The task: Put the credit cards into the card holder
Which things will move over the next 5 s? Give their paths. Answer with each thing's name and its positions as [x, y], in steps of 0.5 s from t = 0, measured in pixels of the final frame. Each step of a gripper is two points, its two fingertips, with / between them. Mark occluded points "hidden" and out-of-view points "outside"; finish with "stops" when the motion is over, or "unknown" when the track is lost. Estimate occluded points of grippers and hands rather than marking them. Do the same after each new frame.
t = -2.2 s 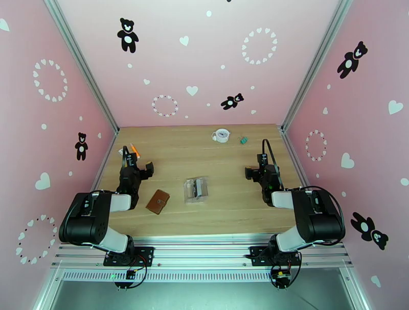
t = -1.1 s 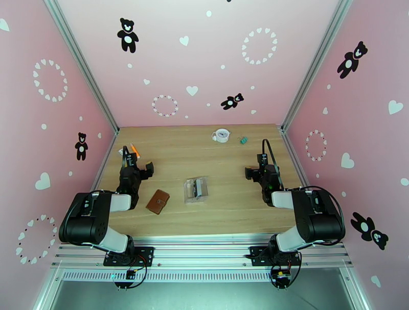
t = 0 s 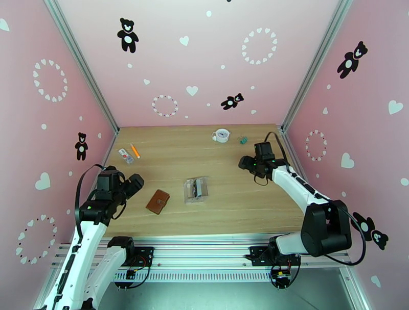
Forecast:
brown leather card holder: [158, 202] [158, 202] [158, 202] [158, 202] [158, 202] [158, 202] [158, 202] [176, 206] [185, 209] [187, 208] [201, 201]
clear plastic stand with cards: [196, 189] [196, 189] [196, 189] [200, 184] [206, 174] [209, 169] [213, 164] stops
left gripper: [136, 186]/[138, 184] [145, 198]/[147, 196] [147, 201]/[149, 199] [148, 202]/[151, 198] [147, 203]/[153, 197] [146, 204]/[155, 195] [145, 206]/[158, 193] [164, 204]/[176, 193] [171, 203]/[177, 198] [178, 206]/[180, 204] [196, 200]/[198, 198]
right gripper: [248, 166]/[250, 165] [215, 184]/[217, 182] [205, 186]/[206, 183] [208, 180]/[209, 178] [216, 170]/[216, 167] [221, 164]/[221, 161] [226, 157]/[226, 155] [229, 166]/[230, 163] [226, 175]/[226, 173] [217, 184]/[218, 182] [217, 188]/[217, 185]

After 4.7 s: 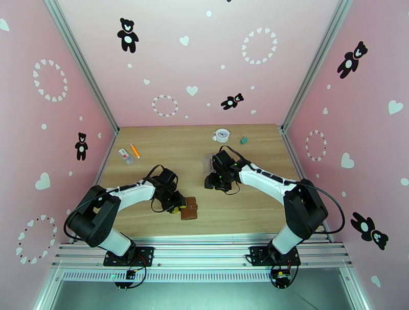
brown leather card holder: [189, 208] [210, 196] [213, 195] [214, 195] [214, 195] [213, 195] [209, 195] [205, 195] stops
left gripper: [184, 208]/[185, 206] [204, 195]/[206, 193] [205, 197]/[206, 196] [206, 198]/[207, 196] [206, 198]/[208, 196] [201, 197]/[204, 194] [188, 194]/[195, 189] [174, 192]/[186, 184] [186, 192]/[191, 189] [187, 190]/[191, 188] [184, 189]/[189, 186]
right gripper: [214, 188]/[215, 186] [219, 188]/[219, 185] [216, 191]/[217, 188] [212, 194]/[213, 190] [210, 196]/[211, 193] [209, 194]/[209, 192] [206, 190]/[207, 188] [204, 186]/[204, 184] [207, 189]/[207, 187] [204, 188]/[205, 186] [202, 187]/[202, 185]

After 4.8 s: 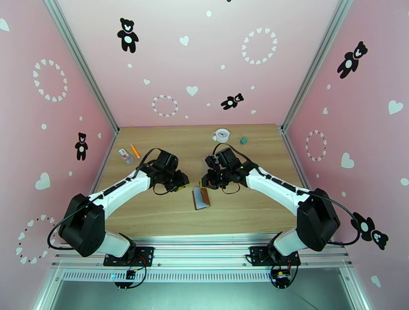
brown leather card holder: [201, 198] [207, 197] [212, 195] [205, 196] [197, 196] [201, 196] [203, 196] [208, 196] [210, 196] stops
left gripper: [182, 188]/[189, 185] [186, 191]/[190, 188] [190, 193]/[192, 191] [192, 194]/[193, 192] [193, 195]/[194, 193] [193, 197]/[194, 195] [194, 197]/[195, 195] [196, 198]/[197, 197] stops
right gripper: [201, 187]/[201, 185] [203, 188]/[204, 186] [206, 189]/[207, 187] [203, 186]/[203, 184] [200, 185]/[201, 184] [203, 188]/[203, 186] [208, 188]/[209, 186] [222, 187]/[223, 185] [229, 188]/[229, 186] [223, 191]/[224, 189] [218, 195]/[219, 193]

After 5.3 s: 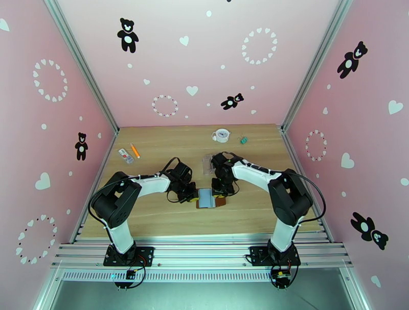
right gripper: [215, 197]/[215, 195] [214, 178]/[216, 177] [214, 159]/[217, 159] [214, 163]/[218, 162] [215, 164]/[219, 163] [218, 162]/[222, 161] [218, 162]/[222, 161] [216, 162]/[220, 161] stops

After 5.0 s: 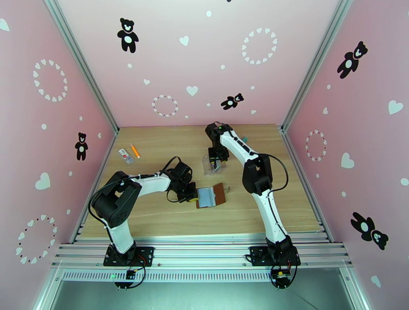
clear plastic stand with cards: [214, 164] [219, 164] [224, 163] [226, 163] stops
right gripper: [213, 164]/[221, 163] [218, 164]/[224, 162] [222, 163]/[227, 162] [224, 163]/[229, 161] [224, 163]/[234, 159] [224, 163]/[232, 160] [224, 162]/[231, 160] [224, 162]/[231, 160] [225, 162]/[233, 160] stops

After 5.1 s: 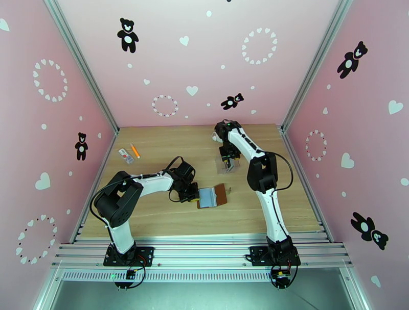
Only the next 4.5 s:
clear plastic stand with cards: [228, 163] [228, 163] [229, 163] [232, 162] [232, 162] [233, 163] [235, 163] stops
right gripper: [226, 164]/[236, 160] [226, 164]/[237, 160] [228, 163]/[235, 161] [230, 161]/[235, 159] [231, 159]/[237, 158] [231, 162]/[242, 160] stops

